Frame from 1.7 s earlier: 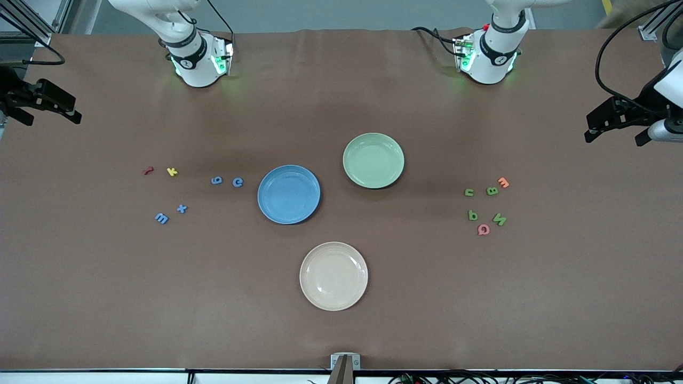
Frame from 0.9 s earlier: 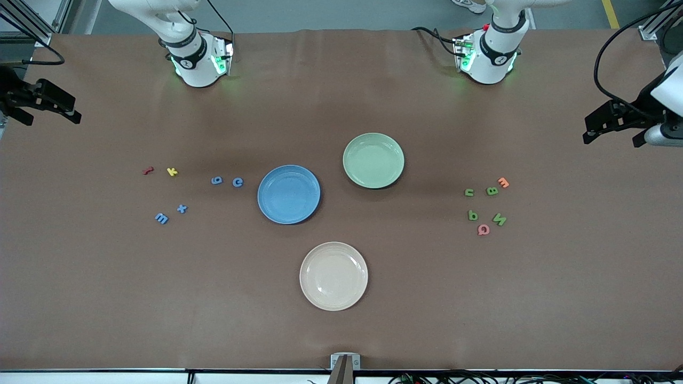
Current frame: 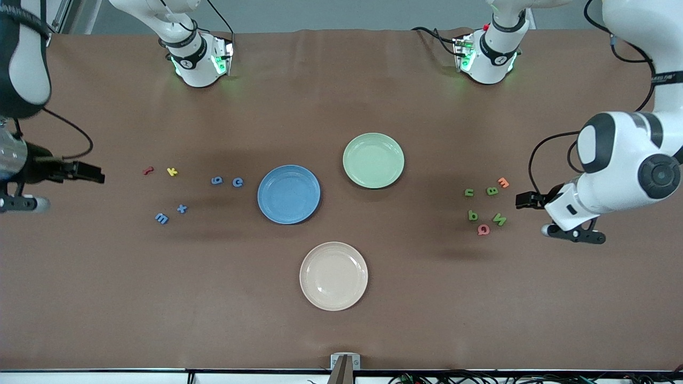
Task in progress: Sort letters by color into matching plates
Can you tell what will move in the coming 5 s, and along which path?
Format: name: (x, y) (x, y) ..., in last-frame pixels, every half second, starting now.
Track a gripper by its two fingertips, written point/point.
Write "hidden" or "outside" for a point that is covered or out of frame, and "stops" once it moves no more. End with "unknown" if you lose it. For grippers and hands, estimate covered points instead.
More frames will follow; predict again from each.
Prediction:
blue letter m: (161, 219) (161, 219) (161, 219) (161, 219) (161, 219) (161, 219) (161, 219) (161, 219) (161, 219) (197, 210) (237, 201)
robot's left gripper: (519, 206)/(552, 211) (507, 211)/(537, 219) (498, 207)/(526, 215) (494, 212)/(517, 220) (493, 219)/(512, 227) (493, 220)/(510, 227) (496, 222)/(506, 226) (495, 219)/(505, 223) (471, 197)/(482, 200) (421, 172)/(432, 172) (393, 161)/(403, 159)
robot's right gripper: (65, 179)/(103, 179) (97, 211)/(129, 211) (127, 220)/(156, 217) (138, 223)/(166, 217) (147, 220)/(173, 219) (148, 219)/(171, 219) (150, 218)/(171, 218) (153, 218)/(171, 219) (155, 219)/(168, 219) (156, 216)/(169, 217) (224, 200)/(236, 203)

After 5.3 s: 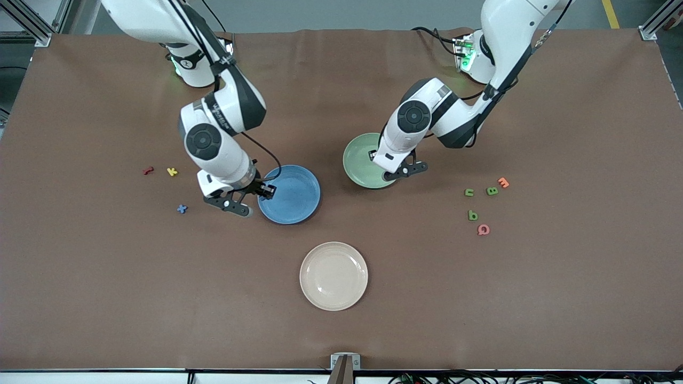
blue letter m: (264, 195) (271, 196) (279, 197) stops
robot's left gripper: (381, 160)/(391, 157) (382, 162)/(391, 160) (380, 166)/(391, 162) (385, 179)/(412, 172) (426, 192)/(454, 188) (454, 193)/(483, 191) (453, 196)/(480, 195) (455, 194)/(480, 194) (454, 193)/(474, 193) (460, 195)/(470, 194) (461, 195)/(469, 194)
robot's right gripper: (257, 192)/(269, 196) (279, 191)/(291, 196) (278, 192)/(290, 196) (278, 192)/(289, 197) (271, 190)/(295, 200) (243, 201)/(270, 209) (179, 210)/(207, 215) (150, 215)/(177, 218) (162, 215)/(188, 217) (175, 211)/(200, 213) (174, 210)/(199, 213)

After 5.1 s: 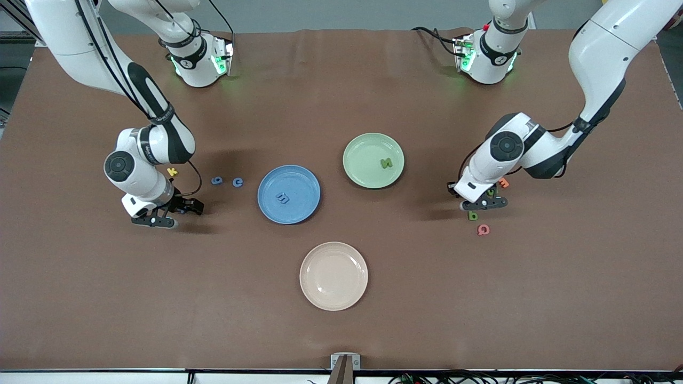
robot's left gripper: (457, 195)/(465, 194) (431, 185)/(439, 184) (386, 165)/(394, 162) (370, 149)/(377, 147) (368, 153)/(375, 151) (363, 155)/(376, 151) (372, 171)/(397, 163) (402, 192)/(429, 185) (434, 211)/(462, 206) (457, 222)/(485, 218) (462, 225)/(489, 220)
robot's right gripper: (173, 210)/(199, 213) (174, 210)/(194, 212) (178, 211)/(189, 213) (180, 212)/(187, 212) (185, 209)/(193, 209) (246, 196)/(253, 198) (286, 185)/(292, 188) (292, 188)/(305, 195) (271, 188)/(296, 199) (235, 186)/(263, 193) (199, 180)/(227, 184)

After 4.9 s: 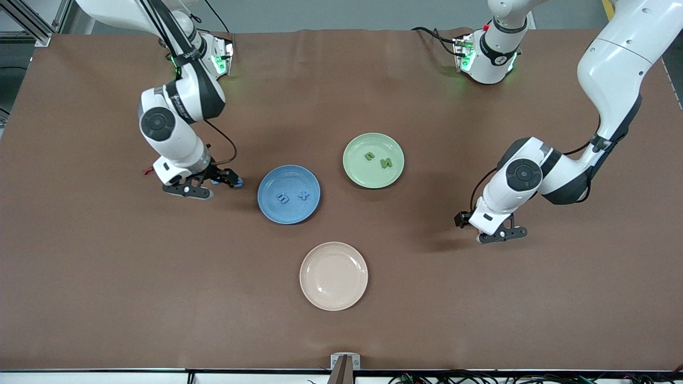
blue lowercase g: (217, 180) (217, 180) (217, 180) (217, 180) (217, 180) (217, 180) (217, 180) (247, 183) (281, 186) (304, 188) (304, 189)
robot's left gripper: (462, 226)/(489, 221) (460, 220)/(485, 216) (462, 218)/(481, 215) (464, 219)/(473, 217) (464, 219)/(472, 218) (436, 209)/(445, 207) (391, 186)/(399, 183) (366, 173)/(374, 170) (360, 177)/(368, 174) (360, 178)/(369, 174) (356, 184)/(380, 174)
robot's right gripper: (203, 181)/(231, 185) (190, 179)/(216, 181) (197, 180)/(222, 182) (204, 179)/(229, 181) (206, 179)/(228, 181) (211, 180)/(225, 182) (213, 182)/(223, 183) (238, 185)/(249, 187) (282, 180)/(292, 184) (295, 186)/(308, 192) (284, 184)/(309, 195)

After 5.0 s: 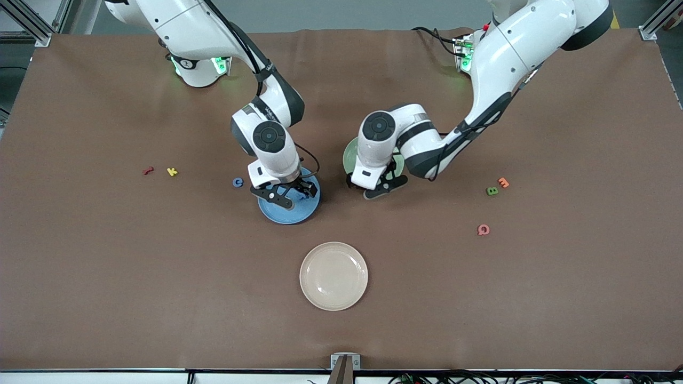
robot's left gripper: (357, 186)/(382, 176) (385, 197)/(411, 189) (423, 198)/(450, 192) (459, 198)/(486, 197) (475, 194)/(502, 199) (473, 188)/(499, 193) (476, 189)/(502, 194) (477, 190)/(496, 193) (481, 192)/(492, 194) (477, 195)/(488, 195) (444, 194)/(454, 193)
robot's right gripper: (283, 185)/(308, 195) (252, 193)/(278, 200) (227, 185)/(253, 189) (222, 181)/(247, 184) (226, 179)/(251, 182) (229, 179)/(253, 180) (229, 178)/(253, 180) (230, 180)/(251, 181) (227, 183)/(249, 185) (229, 184)/(248, 185) (233, 185)/(244, 186)

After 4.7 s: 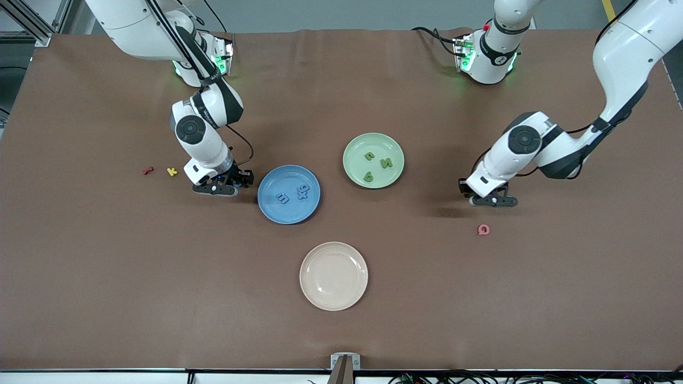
blue capital G: (238, 182) (238, 182) (255, 184) (271, 185) (285, 180) stops
robot's left gripper: (466, 195)/(477, 195) (432, 191)/(442, 190) (392, 181)/(403, 178) (375, 173)/(385, 170) (372, 174)/(385, 169) (368, 181)/(393, 173) (399, 192)/(427, 187) (426, 205)/(456, 198) (472, 223)/(503, 217) (485, 236)/(516, 233) (515, 233)/(548, 234)
robot's right gripper: (230, 184)/(247, 186) (233, 185)/(243, 186) (234, 189)/(243, 190) (263, 188)/(273, 190) (261, 186)/(285, 192) (259, 187)/(286, 194) (223, 196)/(253, 201) (131, 192)/(168, 193) (47, 182)/(88, 183) (49, 178)/(91, 178) (38, 148)/(82, 148)

